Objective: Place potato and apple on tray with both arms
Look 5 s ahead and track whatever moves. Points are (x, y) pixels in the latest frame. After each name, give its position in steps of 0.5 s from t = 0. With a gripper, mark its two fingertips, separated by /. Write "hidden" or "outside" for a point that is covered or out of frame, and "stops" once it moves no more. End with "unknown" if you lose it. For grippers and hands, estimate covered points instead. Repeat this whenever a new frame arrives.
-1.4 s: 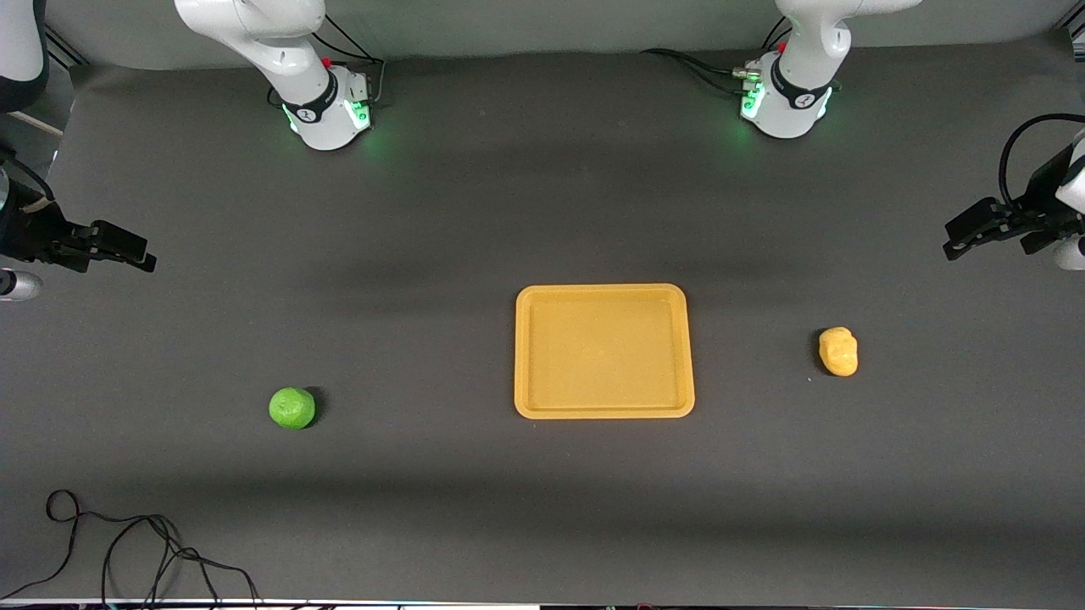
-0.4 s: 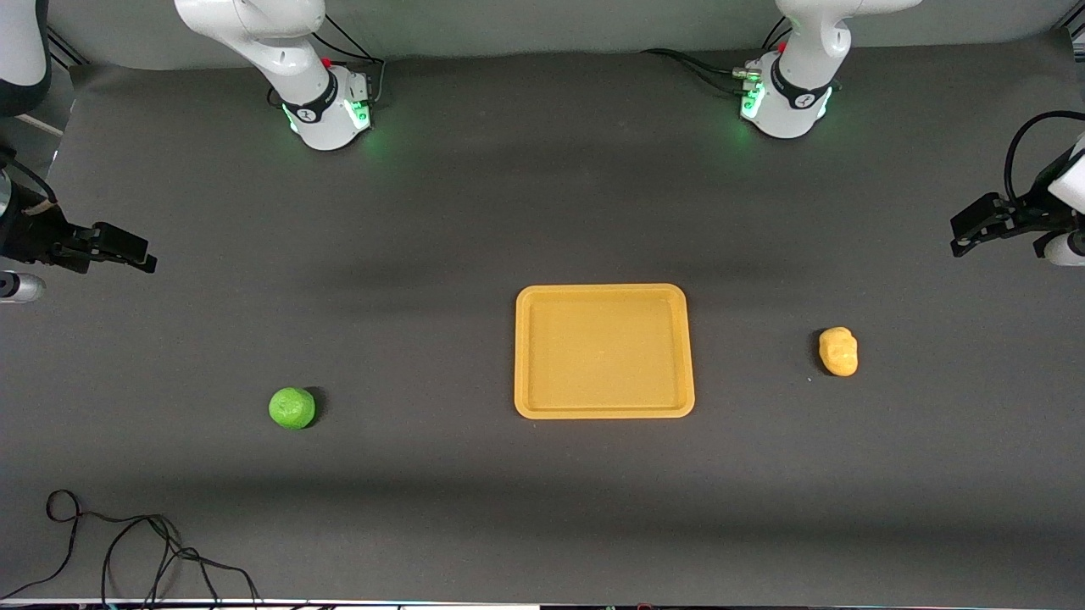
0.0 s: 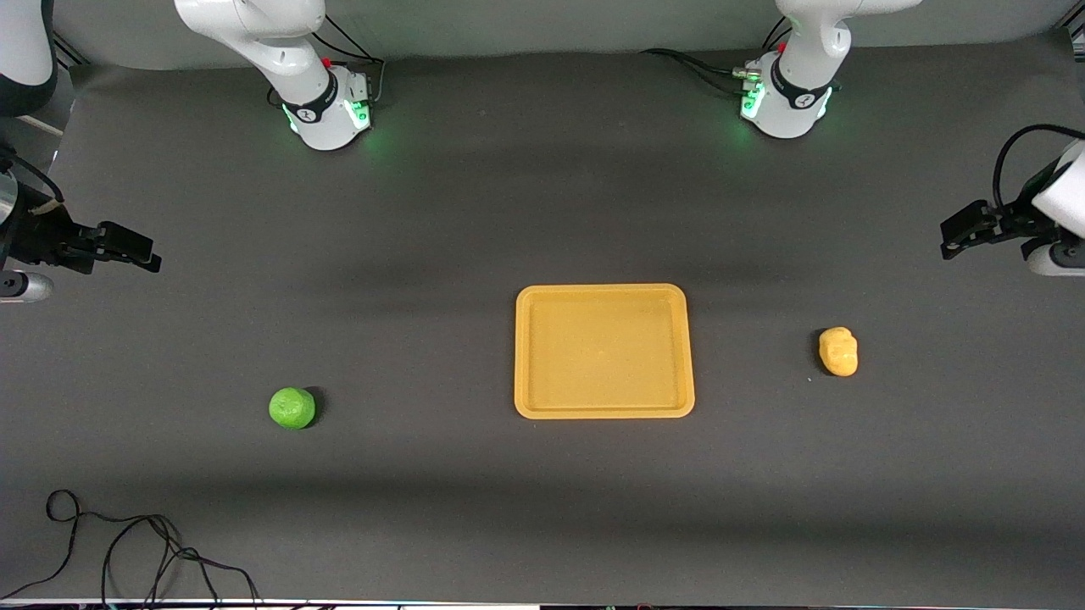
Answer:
yellow potato: (838, 351) (838, 351) (838, 351) (838, 351) (838, 351) (838, 351) (844, 346) (826, 323) hidden hidden hidden
robot's left gripper: (947, 253)/(1021, 254) (903, 284)/(965, 285) (865, 324)/(917, 325) (848, 346)/(897, 345) (827, 360)/(872, 359) (822, 358)/(864, 356) (830, 361)/(858, 359) (822, 332)/(853, 329) (708, 315)/(739, 309) (648, 331)/(677, 326) (648, 339)/(676, 334)
robot's right gripper: (95, 267)/(156, 266) (97, 269)/(159, 265) (99, 269)/(161, 265) (102, 269)/(164, 264) (102, 269)/(164, 264) (106, 270)/(168, 264) (108, 271)/(170, 264) (117, 274)/(180, 266) (117, 283)/(180, 276) (118, 328)/(183, 319) (123, 374)/(189, 365)

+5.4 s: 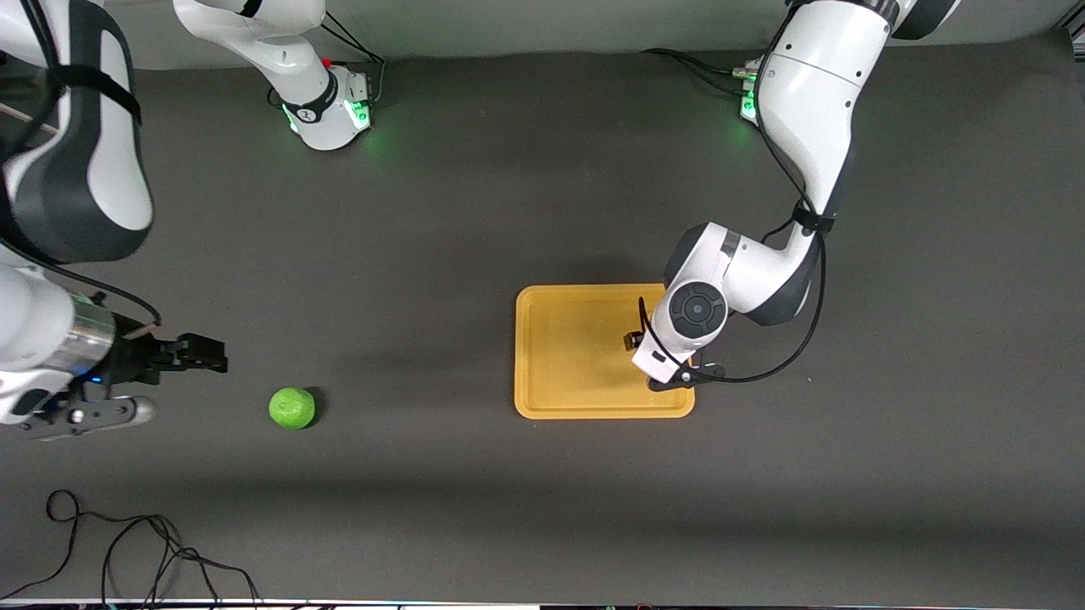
green apple: (292, 407) (292, 407) (292, 407) (292, 407) (287, 412) (235, 392) (241, 363) (352, 346) (481, 334) (593, 326) (590, 346)
robot's left gripper: (640, 342)/(685, 333) (706, 337)/(758, 331) (852, 311)/(911, 312) (924, 252)/(993, 252) (917, 251)/(984, 252) (920, 252)/(987, 253) (917, 260)/(986, 261) stops
robot's right gripper: (161, 376)/(223, 366) (216, 396)/(269, 388) (249, 405)/(296, 399) (265, 407)/(309, 403) (272, 415)/(306, 413) (238, 412)/(276, 408) (198, 366)/(244, 359) (393, 325)/(441, 324) (551, 292)/(595, 291) (575, 330)/(612, 329) (570, 347)/(606, 346)

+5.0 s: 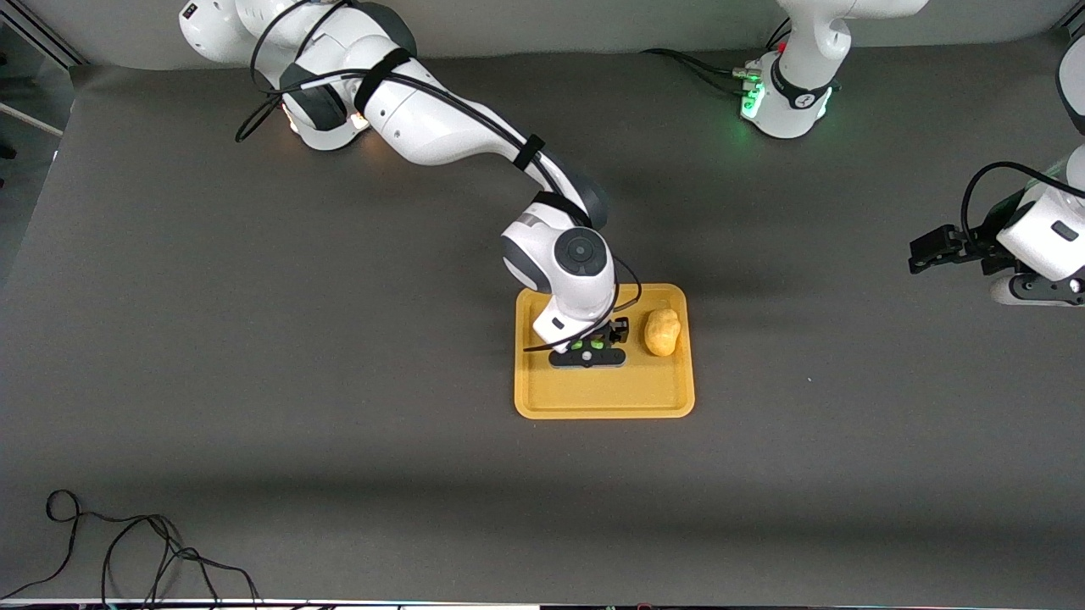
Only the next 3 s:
robot's right gripper: (570, 347)/(606, 346) (567, 348)/(611, 347) (555, 332)/(606, 334) (399, 311)/(464, 314) (199, 294)/(267, 293) (98, 277)/(161, 273) (86, 275)/(151, 271)

